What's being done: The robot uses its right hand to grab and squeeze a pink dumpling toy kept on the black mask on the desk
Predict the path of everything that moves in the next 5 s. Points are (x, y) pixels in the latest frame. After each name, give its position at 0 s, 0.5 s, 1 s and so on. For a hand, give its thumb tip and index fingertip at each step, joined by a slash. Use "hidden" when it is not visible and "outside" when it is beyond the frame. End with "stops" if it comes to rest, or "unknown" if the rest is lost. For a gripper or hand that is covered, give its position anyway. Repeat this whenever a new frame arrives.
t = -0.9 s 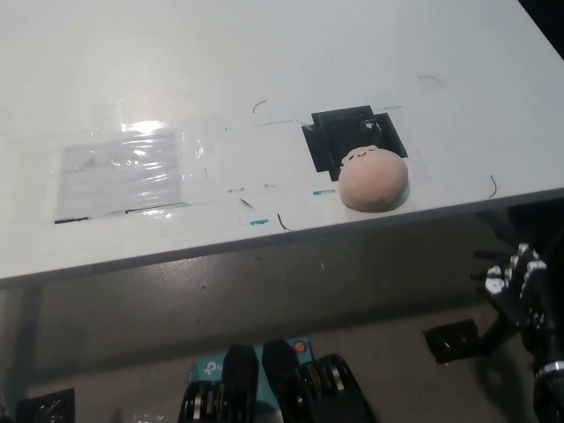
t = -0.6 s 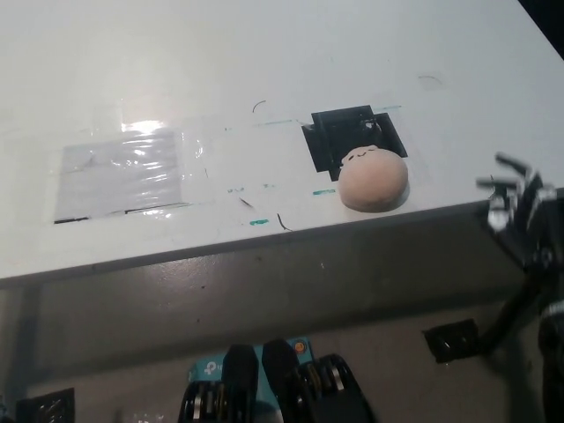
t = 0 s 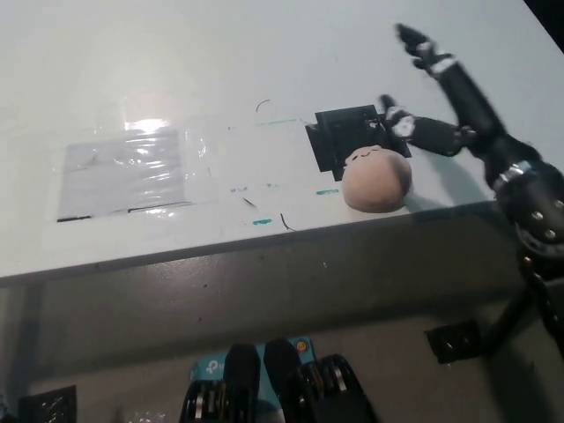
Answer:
pink dumpling toy: (376, 179) (376, 178) (374, 174) (347, 168) (352, 144) (372, 130) (378, 113) (379, 117) (373, 129) (366, 150) (366, 158)
right robot hand: (384, 97)/(401, 33) (355, 184)/(375, 104) (348, 202)/(368, 124) (326, 193)/(337, 124) (336, 171)/(351, 113) (355, 156)/(370, 100) (360, 138)/(375, 83) (361, 140)/(375, 86) (360, 155)/(368, 99) (353, 177)/(359, 115) (354, 185)/(358, 123)

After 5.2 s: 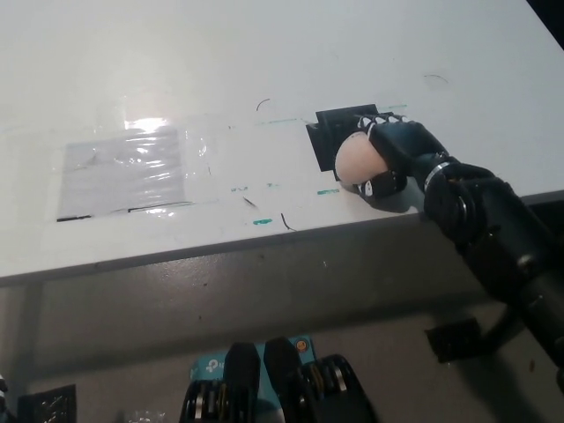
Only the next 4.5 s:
pink dumpling toy: (367, 160) (363, 144) (374, 145) (385, 157) (391, 159) (392, 163) (383, 173) (377, 180) stops
right robot hand: (355, 187)/(359, 126) (356, 175)/(356, 109) (363, 176)/(367, 109) (367, 187)/(371, 123) (366, 174)/(381, 97) (388, 129)/(406, 62) (451, 165)/(456, 121) (504, 247)/(497, 216) (494, 288)/(481, 274) (487, 295)/(472, 285)

